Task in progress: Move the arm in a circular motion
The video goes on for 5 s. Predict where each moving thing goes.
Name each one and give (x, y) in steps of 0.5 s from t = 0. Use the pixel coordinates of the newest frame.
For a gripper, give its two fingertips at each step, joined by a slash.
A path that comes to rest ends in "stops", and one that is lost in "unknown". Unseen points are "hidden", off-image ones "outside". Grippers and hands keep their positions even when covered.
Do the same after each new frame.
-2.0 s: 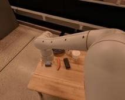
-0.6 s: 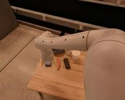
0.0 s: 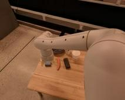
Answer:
robot's right gripper: (43, 66)/(55, 64) (43, 63)/(55, 61) (54, 54)/(65, 54) (50, 46)/(61, 45) (36, 48)/(47, 45) (29, 59)/(42, 55) (42, 65)/(55, 63) (58, 61)/(71, 62) (63, 50)/(75, 51) (48, 46)/(60, 45) (35, 52)/(48, 49)

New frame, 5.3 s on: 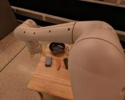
robot's right gripper: (33, 60)/(46, 57) (43, 66)/(57, 65) (59, 62)/(72, 64) (60, 52)/(72, 52) (44, 49)/(55, 45) (29, 57)/(41, 51) (31, 69)/(44, 61) (48, 68)/(62, 64) (64, 57)/(77, 55) (54, 51)/(66, 47) (53, 51)/(65, 47)

